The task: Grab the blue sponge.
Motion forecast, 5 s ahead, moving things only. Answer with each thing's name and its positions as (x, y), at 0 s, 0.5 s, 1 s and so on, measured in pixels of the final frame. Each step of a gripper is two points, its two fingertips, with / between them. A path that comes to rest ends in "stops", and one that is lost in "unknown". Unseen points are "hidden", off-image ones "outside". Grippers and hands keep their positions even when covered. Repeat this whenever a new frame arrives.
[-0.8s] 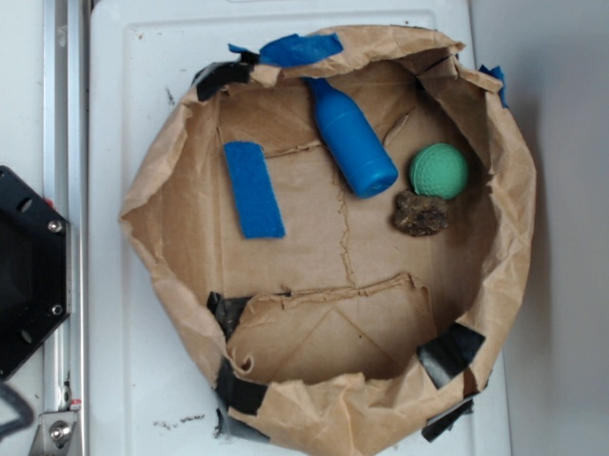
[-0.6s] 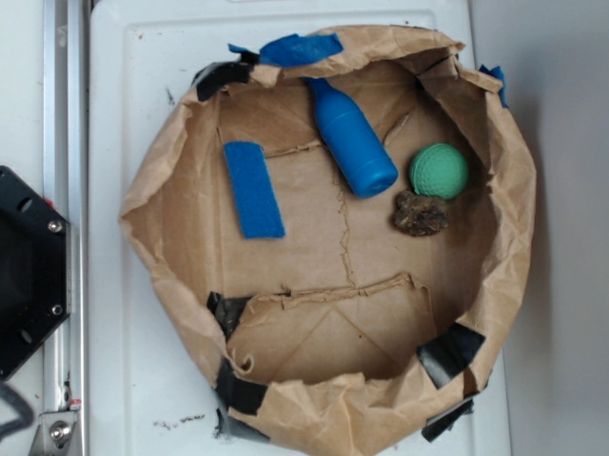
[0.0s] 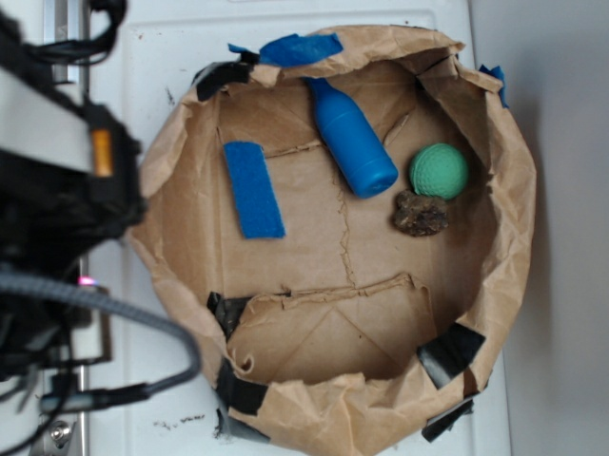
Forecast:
robot's right gripper: (86, 184)/(86, 331) (185, 207)/(119, 326) (186, 208)/(119, 326) (305, 183)/(234, 278) (335, 184)/(257, 248) (339, 187)/(262, 240) (339, 187)/(261, 239) (323, 184)/(247, 225) (292, 193)/(214, 229) (285, 195)/(206, 229) (308, 205)/(235, 235)

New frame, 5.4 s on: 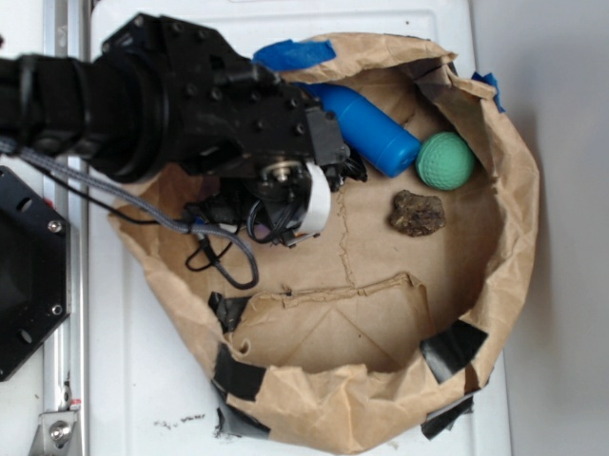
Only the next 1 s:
blue plastic bottle: (364, 126) (357, 131) (353, 131)
green ball: (445, 162) (438, 156) (434, 140)
robot's right gripper: (312, 205)/(250, 230) (295, 207)/(243, 230) (287, 200)/(238, 254)

